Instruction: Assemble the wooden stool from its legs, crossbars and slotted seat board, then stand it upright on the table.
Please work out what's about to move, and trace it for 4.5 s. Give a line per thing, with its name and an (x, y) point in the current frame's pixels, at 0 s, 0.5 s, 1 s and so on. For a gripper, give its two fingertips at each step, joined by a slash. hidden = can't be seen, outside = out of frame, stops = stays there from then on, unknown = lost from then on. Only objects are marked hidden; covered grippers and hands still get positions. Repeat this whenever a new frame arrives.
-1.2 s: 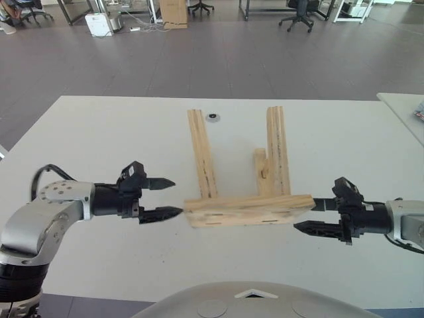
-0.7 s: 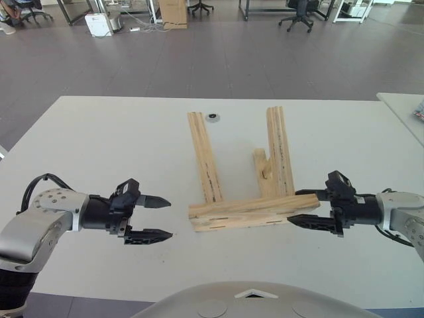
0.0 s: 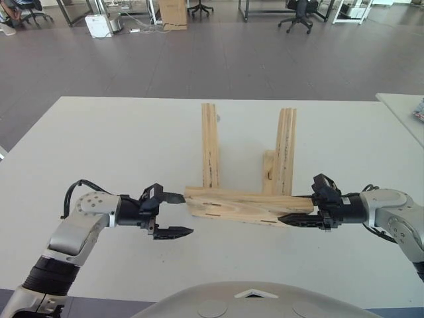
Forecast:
wooden stool: (248, 180) (244, 178) (244, 171) (247, 130) (243, 114) (237, 105) (234, 100) (236, 99) (235, 107) (235, 107)
left gripper: (187, 199)/(194, 231) (196, 193)/(204, 213) (195, 185)/(201, 199) (199, 128)/(207, 127) (196, 103)/(203, 95) (190, 88)/(196, 78) (188, 79)/(192, 67) (150, 44)/(167, 35) (115, 64)/(135, 56) (123, 114)/(147, 113)
right gripper: (284, 200)/(278, 219) (280, 200)/(273, 217) (279, 191)/(272, 205) (287, 124)/(281, 122) (284, 99)/(280, 91) (278, 88)/(275, 77) (275, 80)/(274, 68) (287, 84)/(287, 68) (319, 103)/(312, 93) (312, 134)/(292, 129)

